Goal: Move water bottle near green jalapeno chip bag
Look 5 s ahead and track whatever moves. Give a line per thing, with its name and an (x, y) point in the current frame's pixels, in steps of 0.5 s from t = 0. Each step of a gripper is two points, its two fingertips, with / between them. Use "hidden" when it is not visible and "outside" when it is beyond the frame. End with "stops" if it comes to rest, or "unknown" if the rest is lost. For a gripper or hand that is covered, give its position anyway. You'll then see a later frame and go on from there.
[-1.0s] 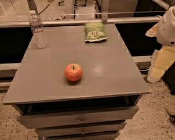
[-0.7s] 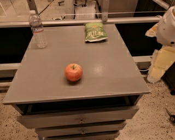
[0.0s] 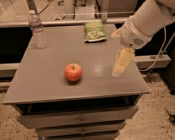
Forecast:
clear plastic water bottle: (38, 30) (38, 30) (38, 30) (38, 30) (38, 30) (38, 30) (38, 30) (38, 30) (36, 30) (49, 26) (70, 23)
robot gripper: (115, 75)/(112, 36) (93, 65)/(93, 27) (92, 65)/(92, 27) (76, 56)/(81, 23) (58, 45)/(69, 19) (45, 44)/(58, 20) (33, 43)/(47, 21) (29, 41)/(40, 24) (30, 36)/(35, 27) (44, 31)/(48, 23) (65, 29)/(69, 21)

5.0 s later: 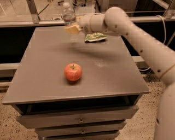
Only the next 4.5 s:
clear plastic water bottle: (70, 23) (90, 25) (110, 28) (112, 28) (113, 29) (112, 29) (111, 29) (112, 28) (115, 27) (113, 28)
robot gripper: (65, 29)/(69, 21) (84, 31)/(88, 23) (103, 34)/(106, 26) (104, 34)/(107, 27) (106, 34)/(109, 27) (104, 36)/(109, 26) (102, 37)/(108, 26) (103, 40)/(113, 25) (109, 48)/(127, 25) (123, 57)/(138, 29)

